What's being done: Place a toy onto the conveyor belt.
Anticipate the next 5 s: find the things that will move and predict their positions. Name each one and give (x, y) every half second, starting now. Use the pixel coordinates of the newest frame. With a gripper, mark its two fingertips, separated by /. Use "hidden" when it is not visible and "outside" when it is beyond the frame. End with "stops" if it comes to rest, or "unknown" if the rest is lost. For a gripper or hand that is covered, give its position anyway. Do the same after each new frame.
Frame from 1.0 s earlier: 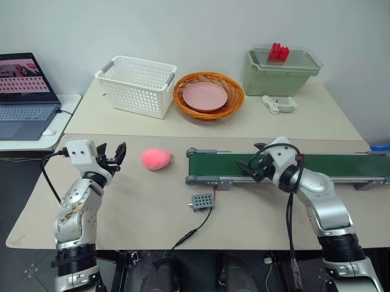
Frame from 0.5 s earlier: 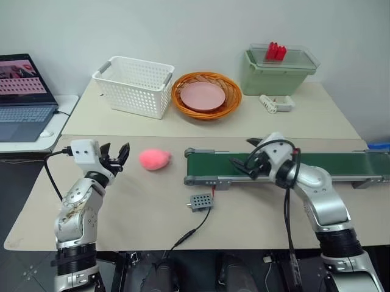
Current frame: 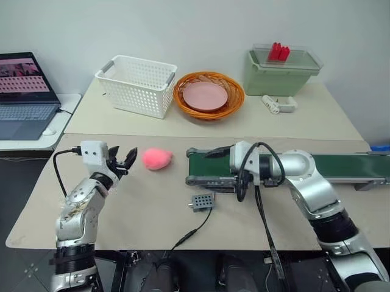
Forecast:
pink plush toy: (155, 159) (155, 159) (155, 159) (158, 157) (165, 155) (170, 153) (171, 152) (160, 140) (141, 113) (189, 136) (199, 155)
left gripper: (119, 146)/(136, 147) (134, 155)/(147, 169) (128, 166)/(141, 181) (133, 163)/(145, 176) (145, 155)/(155, 169) (157, 149)/(165, 163) (162, 152)/(166, 161) (155, 145)/(157, 149) (139, 122)/(139, 124) (183, 141)/(182, 144) (193, 158)/(191, 161)
right gripper: (204, 155)/(202, 184) (204, 155)/(200, 184) (207, 158)/(203, 186) (208, 158)/(204, 186) (208, 156)/(205, 185) (209, 154)/(205, 184) (209, 153)/(204, 183) (209, 151)/(202, 180) (215, 153)/(207, 180) (224, 150)/(215, 176) (234, 150)/(224, 176)

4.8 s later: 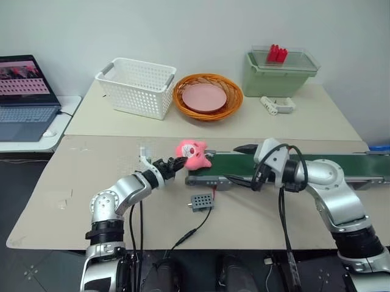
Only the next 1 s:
pink plush toy: (193, 155) (209, 156) (239, 156)
left gripper: (187, 158)/(185, 161) (202, 158)/(199, 162) (196, 151)/(194, 155)

